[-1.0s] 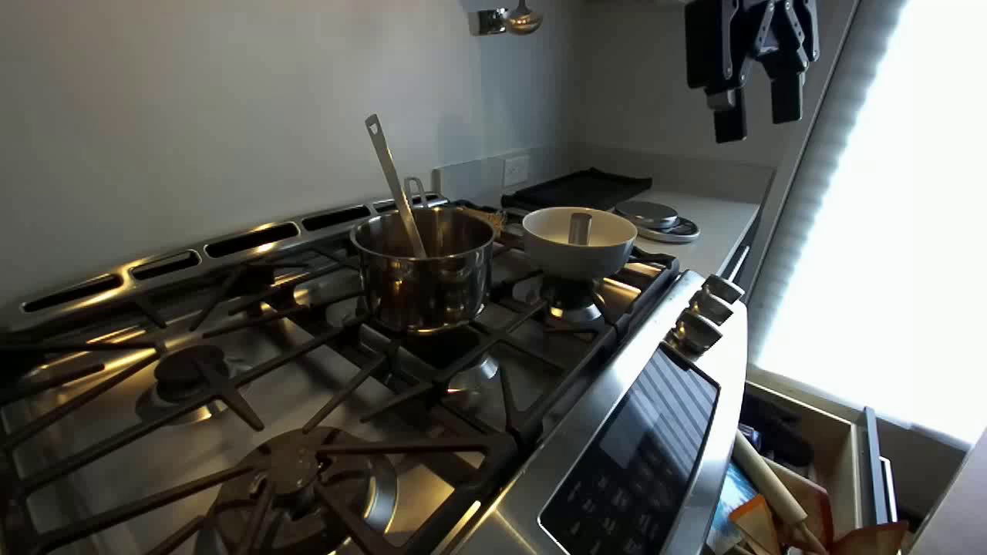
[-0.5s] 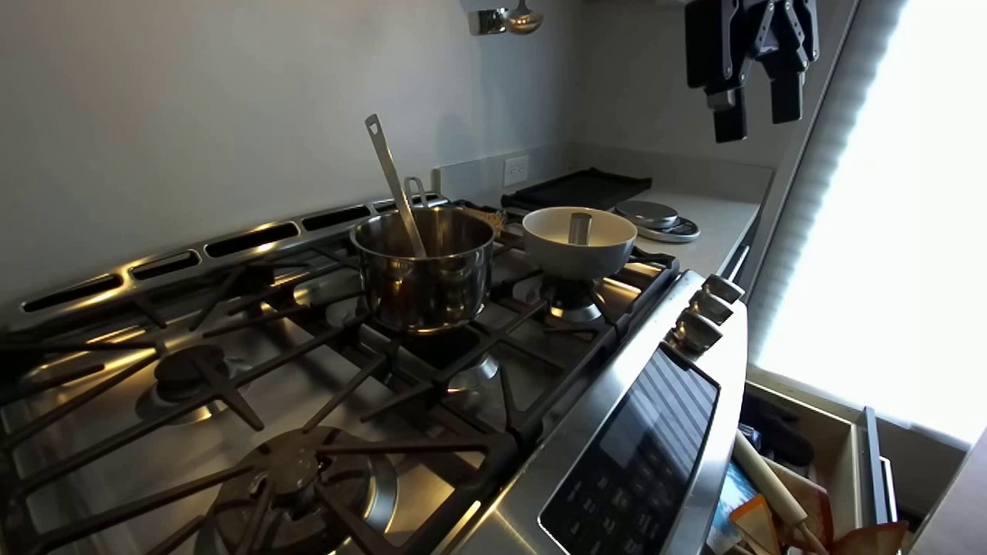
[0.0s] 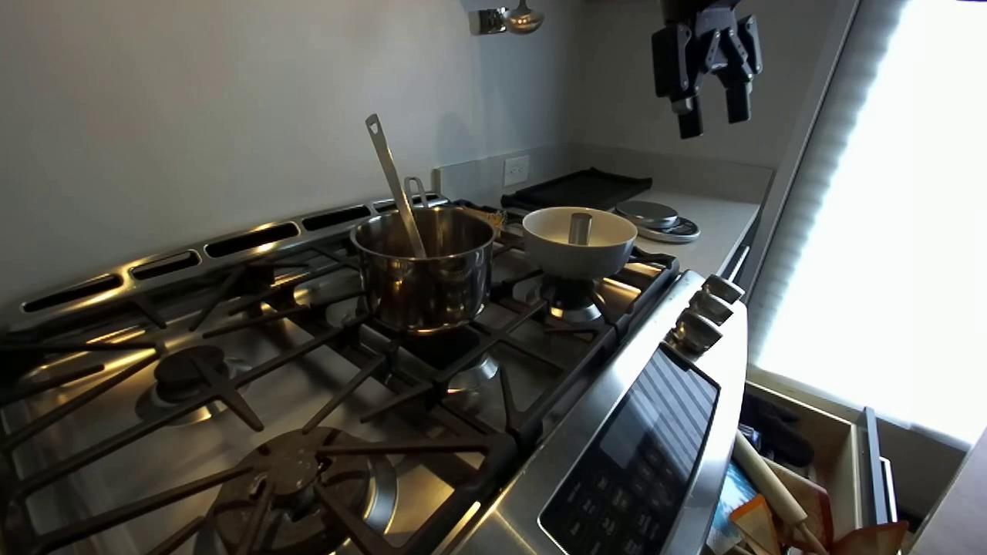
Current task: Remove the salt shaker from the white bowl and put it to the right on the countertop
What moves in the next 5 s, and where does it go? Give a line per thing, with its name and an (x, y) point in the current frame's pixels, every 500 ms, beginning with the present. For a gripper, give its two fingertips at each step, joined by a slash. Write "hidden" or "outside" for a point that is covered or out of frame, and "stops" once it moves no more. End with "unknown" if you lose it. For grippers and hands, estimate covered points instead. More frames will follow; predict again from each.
silver salt shaker: (578, 240) (578, 240) (578, 240) (578, 240) (578, 240) (578, 240) (597, 184) (643, 139) (636, 148) (615, 177) (612, 189)
gripper: (740, 121)/(697, 137) (661, 157)/(623, 170) (616, 160)/(577, 172) (605, 195)/(565, 203) (602, 221)/(567, 231) (582, 235)/(568, 239) (593, 188)/(578, 190) (649, 136)/(632, 135) (645, 143)/(628, 141) (621, 176)/(605, 173) (617, 190)/(601, 187)

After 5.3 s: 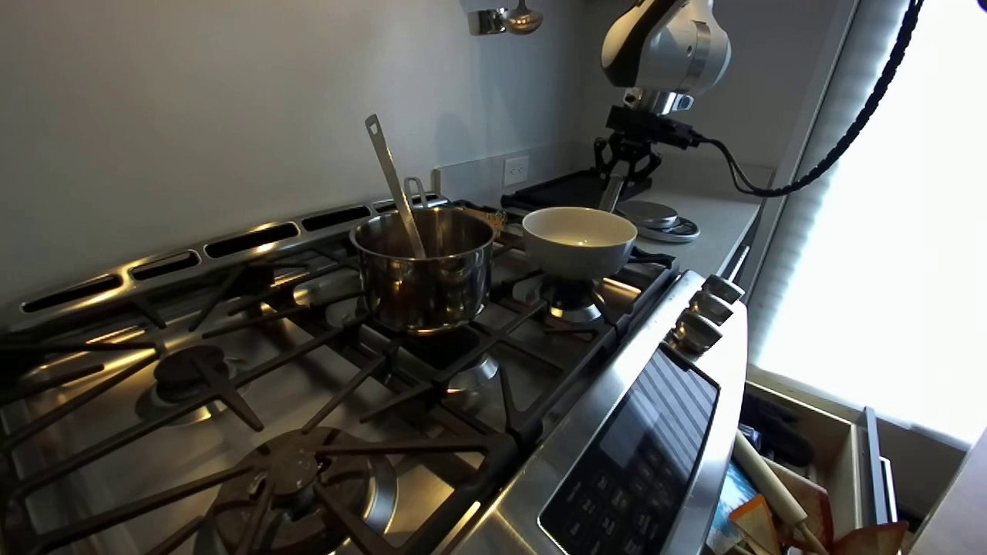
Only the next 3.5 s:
gripper: (619, 194)/(604, 190) (620, 197)/(606, 193) (623, 210)/(608, 206) (628, 206)/(599, 198) (630, 187)/(589, 178) (627, 174)/(583, 167) (620, 171)/(574, 161) (677, 151)/(645, 132)

